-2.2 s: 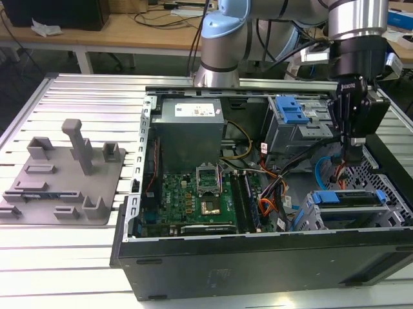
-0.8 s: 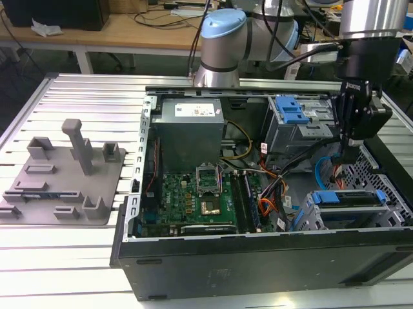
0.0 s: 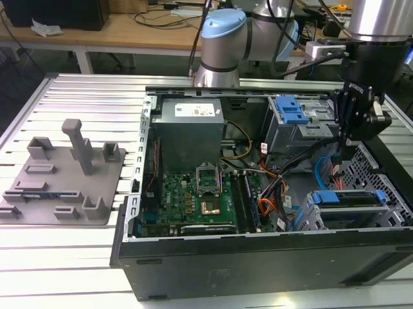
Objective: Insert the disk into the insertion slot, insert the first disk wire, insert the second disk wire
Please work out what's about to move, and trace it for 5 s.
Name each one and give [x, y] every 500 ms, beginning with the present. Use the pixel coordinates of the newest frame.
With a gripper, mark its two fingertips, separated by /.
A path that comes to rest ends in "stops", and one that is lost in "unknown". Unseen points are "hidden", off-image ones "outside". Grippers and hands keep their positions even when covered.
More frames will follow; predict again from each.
multicolored disk power cable: [335, 169] [336, 169] [338, 171] [340, 171] [342, 171] [342, 170] [342, 170] [342, 170] [342, 170] [343, 170] [346, 170]
gripper: [344, 154]/[346, 156] [346, 157]/[348, 159] [350, 162]/[352, 165] [354, 166]/[356, 169] [356, 166]/[358, 169] [356, 165]/[358, 168] [356, 164]/[358, 167] [356, 164]/[358, 167] [356, 164]/[358, 167] [356, 165]/[358, 167] [362, 166]/[364, 169]

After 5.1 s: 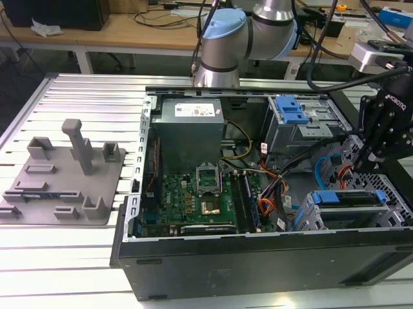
multicolored disk power cable: [347, 170] [349, 172] [350, 173] [349, 173] [349, 174] [349, 176] [349, 177] stops
gripper: [362, 166]/[364, 169] [363, 170]/[366, 172] [366, 170]/[369, 173] [365, 170]/[367, 173] [364, 173]/[366, 176] [365, 176]/[367, 179] [364, 177]/[367, 181] [365, 179]/[367, 182] [365, 179]/[367, 182] [365, 180]/[368, 184] [365, 183]/[368, 186]

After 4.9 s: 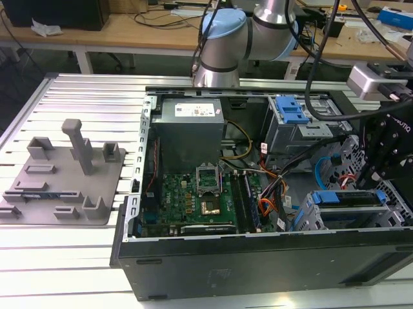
gripper: [365, 182]/[368, 186] [365, 183]/[367, 187] [366, 184]/[368, 188] [366, 185]/[368, 188] [365, 186]/[367, 189] [364, 186]/[367, 190] [364, 187]/[366, 191] [363, 188]/[365, 192] [362, 189]/[364, 193] [361, 189]/[364, 193] [368, 168]/[378, 181]

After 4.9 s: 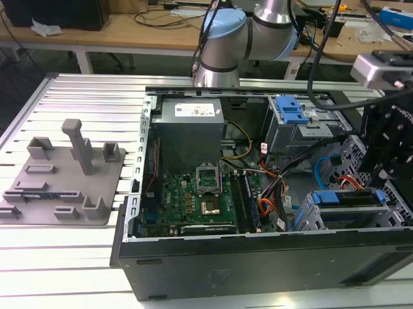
gripper: [367, 169]/[377, 183] [369, 167]/[379, 180] [369, 167]/[379, 180] [369, 167]/[379, 180] [367, 163]/[377, 176] [362, 155]/[372, 165] [365, 152]/[376, 161] [355, 151]/[365, 161] [352, 151]/[362, 160] [353, 152]/[365, 161] [345, 150]/[355, 159]

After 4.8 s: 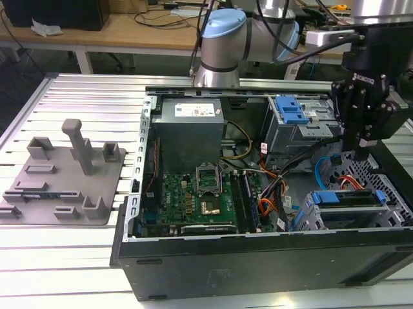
gripper: [348, 151]/[359, 159] [339, 151]/[349, 159] [329, 153]/[339, 161] [332, 153]/[342, 161] [325, 155]/[336, 162] [332, 155]/[342, 162] [331, 156]/[340, 163] [331, 157]/[340, 164] [330, 156]/[338, 163] [331, 155]/[336, 160] [331, 155]/[336, 160]

